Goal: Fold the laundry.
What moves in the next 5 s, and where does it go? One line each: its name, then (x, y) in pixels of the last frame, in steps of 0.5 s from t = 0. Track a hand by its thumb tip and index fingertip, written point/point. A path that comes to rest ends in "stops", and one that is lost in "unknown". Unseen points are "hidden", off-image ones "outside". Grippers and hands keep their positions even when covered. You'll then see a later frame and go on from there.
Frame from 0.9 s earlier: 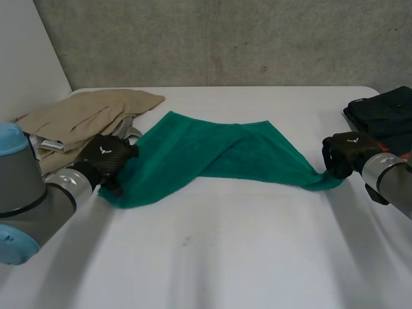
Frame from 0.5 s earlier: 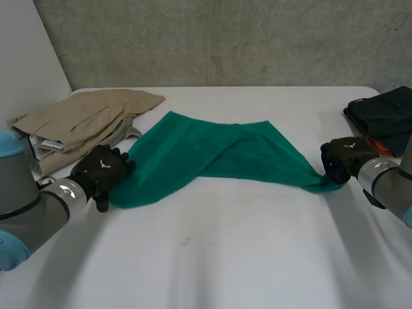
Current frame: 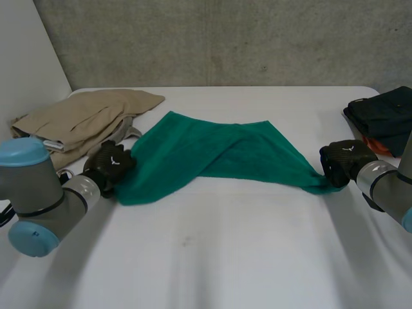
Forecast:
green towel: (210, 156) (227, 151) (209, 148) (192, 145) (175, 143) (179, 151) (181, 151) (178, 135) (198, 124) (219, 155) (217, 167)
left robot hand: (117, 190)/(129, 174) (95, 120)/(102, 111) (90, 95)/(94, 86) (86, 70)/(85, 61) (81, 46)/(77, 37) (93, 80)/(91, 71) (104, 91)/(102, 81) (121, 56)/(118, 45) (118, 42)/(114, 31) (121, 87)/(118, 76) (131, 97)/(129, 86)
right robot hand: (336, 185)/(328, 178) (359, 162)/(353, 153) (355, 159)/(349, 150) (352, 157)/(345, 147) (348, 154)/(341, 144) (324, 129)/(318, 119) (316, 127)/(308, 102) (302, 171)/(291, 122) (325, 142)/(316, 114) (315, 134)/(298, 108) (304, 192)/(284, 151)

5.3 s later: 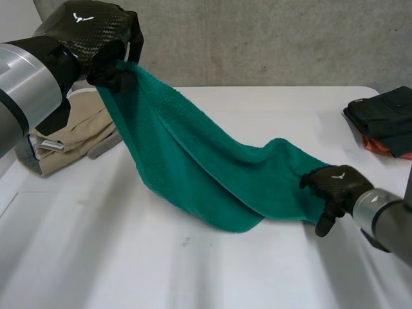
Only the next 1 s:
green towel: (210, 157) (226, 120) (242, 83)
right robot hand: (321, 232)/(302, 185) (349, 143)/(337, 110) (378, 53)/(372, 35)

